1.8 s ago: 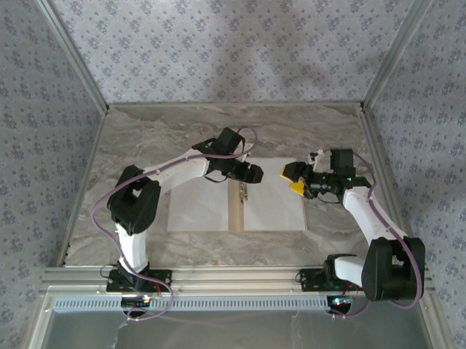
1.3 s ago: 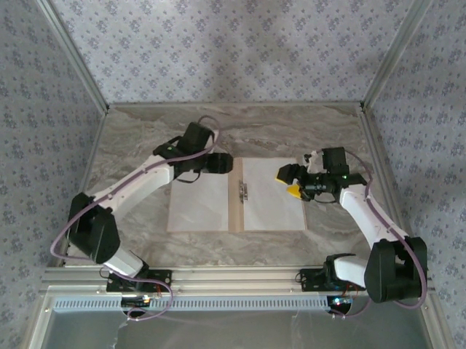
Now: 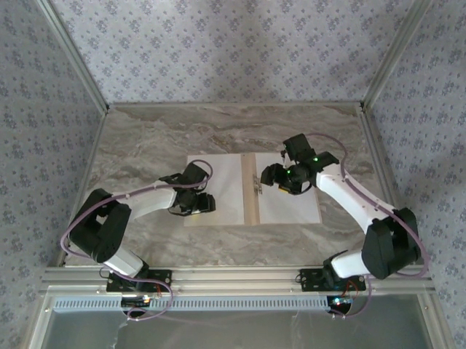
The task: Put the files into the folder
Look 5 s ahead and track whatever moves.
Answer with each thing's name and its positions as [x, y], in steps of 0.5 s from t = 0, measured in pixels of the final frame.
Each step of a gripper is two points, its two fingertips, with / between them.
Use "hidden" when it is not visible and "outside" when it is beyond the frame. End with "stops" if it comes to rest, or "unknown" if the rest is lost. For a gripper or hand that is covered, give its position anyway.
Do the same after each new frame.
robot's right gripper: [264, 182]/[279, 188] [255, 181]/[268, 184] [256, 183]/[264, 185] stops

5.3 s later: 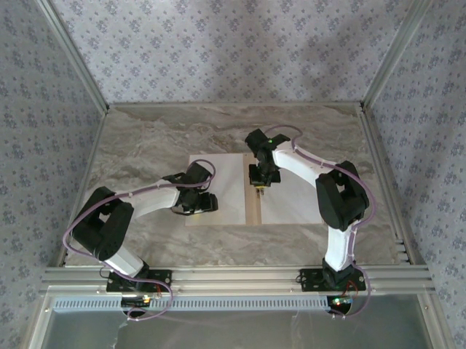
robot's right gripper: [259, 186]/[260, 186] [259, 188]/[260, 188] [260, 191]/[262, 191] [264, 194]/[265, 194] [266, 187]/[267, 187] [270, 177]/[276, 178] [264, 181]/[272, 182] [263, 187]/[271, 188] stops

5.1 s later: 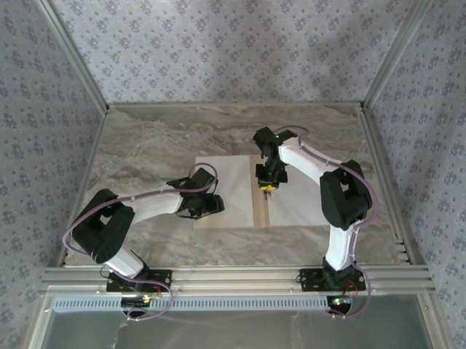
robot's right gripper: [265, 188]/[268, 188] [265, 188]/[268, 188] [266, 190]/[269, 190] [267, 192]/[268, 192] [268, 195]/[270, 195] [269, 198]/[271, 198] [271, 200]/[272, 200] [274, 202]/[275, 201] [274, 198]/[275, 198] [276, 189]/[278, 189] [271, 183]/[278, 183]

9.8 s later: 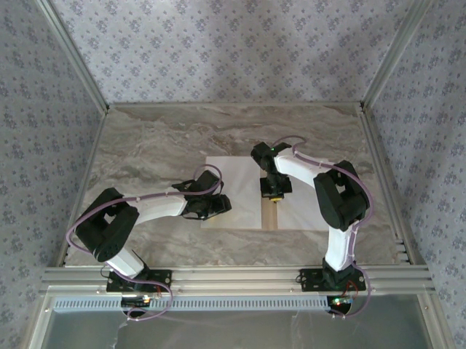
robot's left gripper: [215, 213]/[227, 208] [215, 213]/[227, 208] [215, 213]/[227, 208] [215, 213]/[227, 209] [215, 213]/[227, 208] [207, 215]/[225, 209] [194, 199]/[219, 193] [181, 204]/[206, 198] [183, 213]/[206, 206] [185, 223]/[203, 216] [187, 230]/[200, 224]
robot's right gripper: [276, 199]/[277, 199] [276, 200]/[276, 200] [277, 201]/[277, 201] [277, 200]/[277, 200] [274, 193]/[276, 193] [274, 174]/[286, 175] [286, 170]/[304, 172] [292, 170]/[310, 175] [286, 172]/[303, 176] [280, 174]/[298, 178] [269, 175]/[286, 177]

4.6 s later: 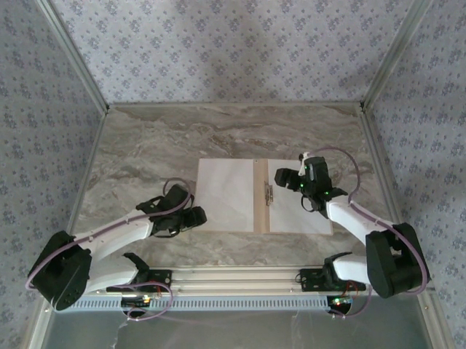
tan clip folder with white sheets: [262, 196] [262, 196] [262, 196] [262, 196] [262, 196] [260, 196] [259, 196] [259, 196] [258, 196] [248, 196] [232, 196]
robot's left gripper: [185, 226]/[202, 219] [187, 230]/[199, 224] [190, 230]/[199, 224] [189, 231]/[199, 225] [191, 231]/[199, 225] [192, 230]/[198, 225] [193, 225]/[198, 220] [197, 220]/[201, 216] [200, 217]/[201, 216] [192, 209]/[192, 209] [173, 200]/[173, 200]
robot's right gripper: [278, 173]/[296, 177] [265, 176]/[282, 178] [258, 178]/[274, 179] [252, 179]/[267, 180] [248, 180]/[262, 181] [245, 180]/[259, 181] [245, 180]/[258, 181] [244, 181]/[258, 181] [243, 181]/[257, 182] [247, 177]/[262, 176] [258, 171]/[271, 174]

